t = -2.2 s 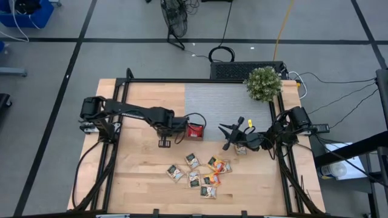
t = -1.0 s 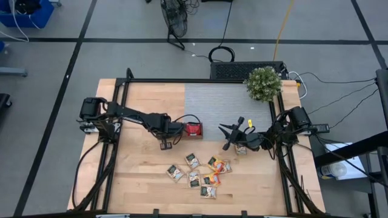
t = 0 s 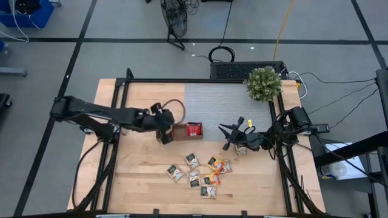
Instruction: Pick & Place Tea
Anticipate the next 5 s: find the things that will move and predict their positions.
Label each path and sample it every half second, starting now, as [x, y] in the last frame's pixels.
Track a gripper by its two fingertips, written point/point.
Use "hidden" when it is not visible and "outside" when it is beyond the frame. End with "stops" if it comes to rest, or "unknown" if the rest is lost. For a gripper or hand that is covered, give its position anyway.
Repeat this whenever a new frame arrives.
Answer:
yellow tea packet: [216, 164] [216, 164] [216, 164] [216, 164] [213, 163] [210, 160] [207, 154] [207, 154] [203, 152] [200, 142] [196, 131]
beige tea packet: [224, 167] [224, 167] [224, 167] hidden hidden hidden hidden hidden hidden hidden [219, 160]
robot's right gripper: [218, 126]/[219, 125] [212, 155]/[211, 153] [221, 174]/[218, 167] [221, 171]/[218, 166] [219, 167]/[216, 163] [215, 164]/[214, 161] [210, 159]/[210, 159] [209, 159]/[207, 149] [208, 159]/[206, 152] [206, 154]/[206, 154] [197, 133]/[197, 133]

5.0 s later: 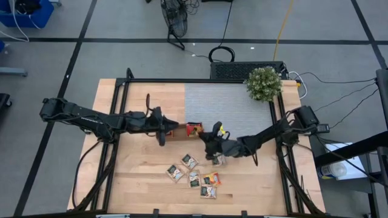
yellow tea packet: [196, 131] [195, 123] [195, 123] [195, 123] [195, 123] [184, 123] [171, 125] [166, 129] stops
robot's left gripper: [180, 124]/[180, 125] [188, 121]/[191, 129] [193, 120]/[195, 127] [193, 120]/[194, 124] [193, 122]/[194, 125] [186, 120]/[186, 120] [164, 130]/[164, 130] [163, 130]/[163, 130] [166, 131]/[166, 131] [165, 127]/[166, 129] [165, 123]/[165, 128]
robot's right gripper: [197, 133]/[197, 133] [195, 123]/[195, 123] [194, 125]/[194, 125] [194, 125]/[194, 125] [195, 124]/[195, 124] [194, 133]/[194, 130] [193, 138]/[194, 134] [196, 138]/[197, 134] stops

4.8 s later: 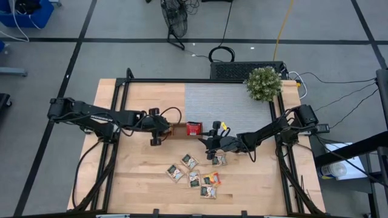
yellow tea packet: [212, 179] [212, 179] [212, 179] [212, 179] [212, 179] [208, 162] [198, 131] [196, 122] [195, 120] [192, 120] [164, 125]
robot's left gripper: [165, 126]/[166, 130] [165, 117]/[166, 121] [173, 115]/[174, 119] [173, 115]/[175, 119] [173, 115]/[175, 119] [173, 115]/[175, 119] [183, 118]/[185, 121] [188, 117]/[191, 122] [188, 117]/[191, 122] [188, 118]/[188, 118] [166, 124]/[166, 124]
robot's right gripper: [197, 138]/[198, 134] [198, 138]/[198, 133] [217, 164]/[215, 160] [224, 175]/[220, 171] [220, 178]/[216, 175] [213, 169]/[213, 169] [201, 134]/[201, 134] [199, 124]/[199, 124] [198, 123]/[198, 123] [197, 125]/[197, 124] [199, 136]/[200, 134]

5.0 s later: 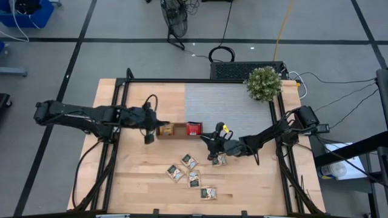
robot's left gripper: [166, 124]/[166, 124] [163, 130]/[163, 130] [166, 131]/[166, 132] [165, 127]/[166, 130] [164, 113]/[166, 118] [159, 104]/[161, 109] [163, 113]/[164, 118] stops
robot's right gripper: [199, 136]/[200, 134] [199, 132]/[199, 131] [199, 132]/[199, 131] [199, 132]/[200, 131] [199, 132]/[200, 131] [200, 134]/[201, 133] [216, 144]/[216, 143] [230, 169]/[230, 166] [236, 166]/[235, 156] [243, 156]/[242, 148] [244, 153]/[244, 150]

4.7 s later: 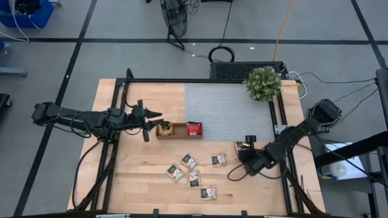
beige tea packet: [240, 148] [238, 147] [230, 146] [215, 142] [206, 136] [201, 130] [195, 124] [194, 124] [192, 126] [191, 132] [186, 140]
robot's left gripper: [164, 114]/[165, 119] [164, 114]/[165, 119] [164, 114]/[165, 119] [164, 114]/[165, 119] [163, 111]/[164, 116] [182, 120]/[182, 124] [191, 118]/[193, 126] [189, 115]/[192, 123] [190, 118]/[191, 120] [183, 112]/[183, 112] [183, 117]/[184, 118]
robot's right gripper: [243, 155]/[243, 148] [243, 151]/[243, 151] [231, 153]/[231, 152] [214, 146]/[214, 146] [204, 138]/[204, 138] [199, 131]/[199, 131] [195, 126]/[195, 125] [194, 126]/[194, 126] [193, 128]/[193, 128] [193, 138]/[194, 137] [191, 135]/[191, 135]

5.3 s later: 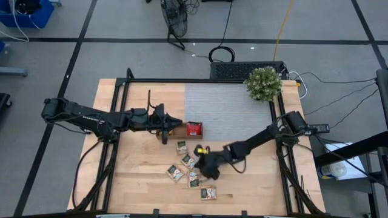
beige tea packet: [181, 147] [181, 147] [181, 147] [181, 147] [183, 142] [186, 131] [185, 127] [183, 125] stops
robot's right gripper: [193, 165]/[193, 165] [184, 156]/[182, 149] [183, 153]/[181, 146] [183, 154]/[181, 149] [183, 153]/[183, 152] [186, 134]/[186, 133] [186, 129]/[186, 129] [183, 127]/[183, 127] [182, 128]/[182, 128] [185, 145]/[186, 139] [186, 145]/[187, 141]

